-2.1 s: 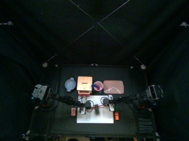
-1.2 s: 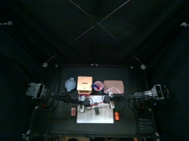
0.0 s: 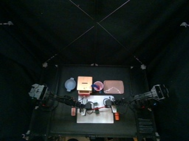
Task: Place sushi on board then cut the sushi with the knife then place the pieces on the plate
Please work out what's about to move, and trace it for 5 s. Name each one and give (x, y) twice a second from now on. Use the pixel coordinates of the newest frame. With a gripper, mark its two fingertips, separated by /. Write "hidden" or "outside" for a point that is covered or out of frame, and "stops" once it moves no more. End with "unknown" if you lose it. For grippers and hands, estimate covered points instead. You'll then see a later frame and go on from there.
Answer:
right gripper: (105, 106)/(105, 107) (105, 107)/(105, 108) (105, 106)/(105, 108) (104, 106)/(104, 107) (104, 106)/(104, 107) (105, 108)/(105, 110) (105, 109)/(105, 110) (105, 109)/(105, 110) (104, 110)/(104, 111) (105, 110)/(105, 111) (107, 109)/(107, 111)

